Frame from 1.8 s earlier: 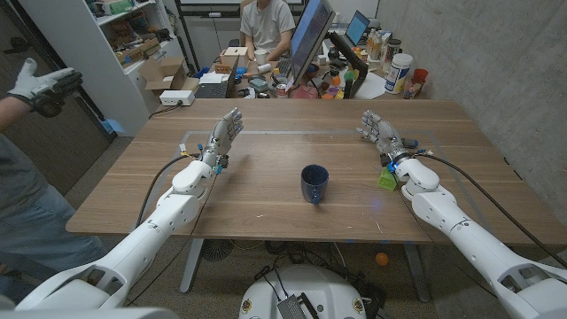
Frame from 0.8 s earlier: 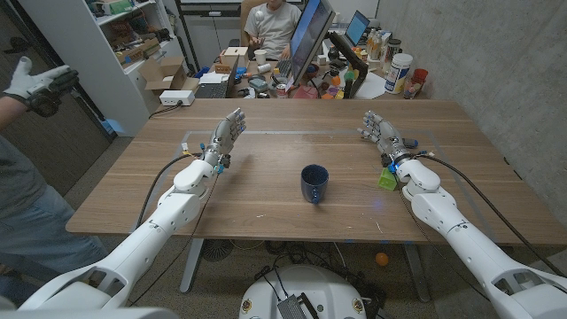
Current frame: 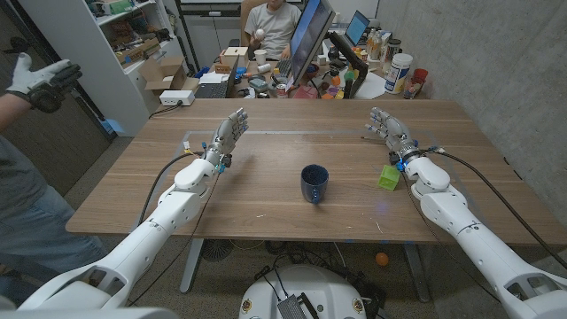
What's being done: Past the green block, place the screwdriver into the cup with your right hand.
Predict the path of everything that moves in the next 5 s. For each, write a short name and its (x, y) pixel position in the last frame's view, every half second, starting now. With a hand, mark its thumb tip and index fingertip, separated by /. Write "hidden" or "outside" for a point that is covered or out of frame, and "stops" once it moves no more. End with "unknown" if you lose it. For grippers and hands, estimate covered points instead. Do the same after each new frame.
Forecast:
right robot hand: (365, 125)/(374, 108) (373, 123)/(380, 107) (381, 122)/(385, 105) (389, 121)/(390, 104) (396, 121)/(393, 104) (398, 120)/(397, 107) (400, 122)/(400, 110) (401, 127)/(399, 113) (401, 132)/(399, 116) (402, 136)/(402, 119) (403, 141)/(404, 123)

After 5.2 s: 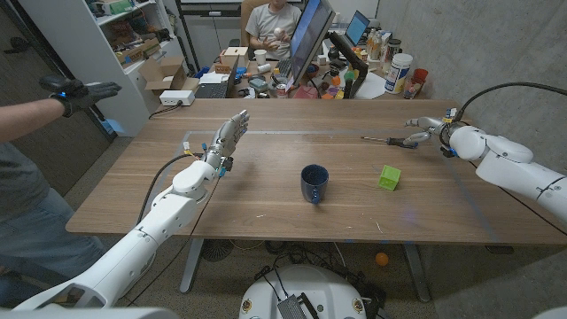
blue and black screwdriver: (396, 142) (396, 142) (396, 142) (395, 142) (395, 142) (394, 143) (394, 143) (395, 142) (395, 140) (397, 134) (398, 128)
right robot hand: (404, 143)/(405, 124) (403, 145)/(404, 128) (403, 147)/(404, 131) (405, 149)/(405, 134) (406, 150)/(406, 136) (406, 150)/(405, 139) (407, 151)/(406, 139) (407, 149)/(406, 137) (407, 146)/(407, 135) (411, 142)/(410, 131) (416, 137)/(413, 126)

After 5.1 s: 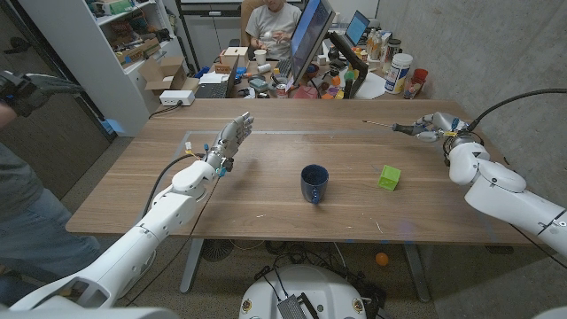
blue and black screwdriver: (399, 128) (399, 124) (399, 122) (396, 121) (391, 126) (383, 126) (372, 129) (362, 134) (354, 140) (349, 144) (348, 147)
right robot hand: (416, 136)/(414, 125) (417, 134)/(415, 121) (417, 132)/(414, 119) (416, 133)/(413, 118) (412, 135)/(407, 120) (405, 133)/(398, 118) (395, 133)/(386, 119) (386, 135)/(375, 122) (379, 140)/(367, 126) (373, 143)/(360, 130) (371, 143)/(357, 133)

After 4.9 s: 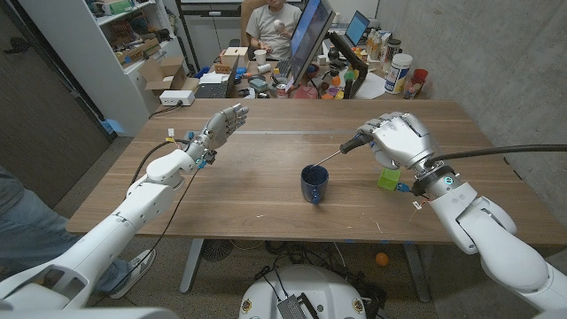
blue and black screwdriver: (347, 146) (349, 152) (347, 151) (342, 147) (338, 149) (337, 152) (335, 155) (329, 158) (326, 161) stops
left robot hand: (232, 117)/(241, 105) (233, 118)/(242, 105) (238, 118)/(247, 106) stops
right robot hand: (370, 143)/(357, 132) (372, 147)/(359, 137) (369, 144)/(356, 134) (363, 140)/(349, 129) (358, 139)/(343, 130) (356, 142)/(341, 133) (354, 145)/(339, 136) (347, 150)/(332, 141) (344, 153)/(329, 144) (341, 153)/(326, 140) (339, 152)/(319, 133)

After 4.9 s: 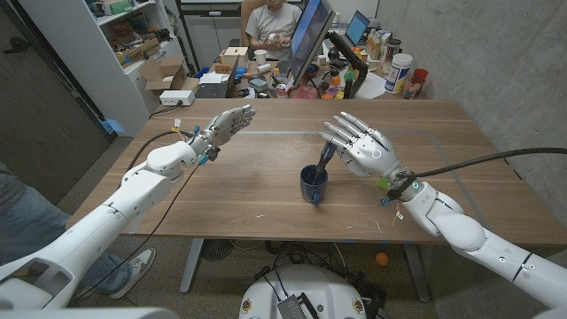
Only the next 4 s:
left robot hand: (241, 117)/(251, 105) (240, 117)/(250, 105) (239, 116)/(249, 104) (233, 116)/(242, 103) (227, 115)/(236, 102) (220, 115)/(228, 102) (212, 115)/(220, 102) (207, 114)/(214, 101) (204, 114)/(211, 100)
right robot hand: (339, 152)/(319, 134) (340, 150)/(321, 130) (349, 145)/(332, 128) (352, 132)/(339, 114) (354, 118)/(346, 100) (350, 108)/(344, 92) (343, 100)/(338, 87) (334, 96)/(329, 89) (324, 105)/(320, 88)

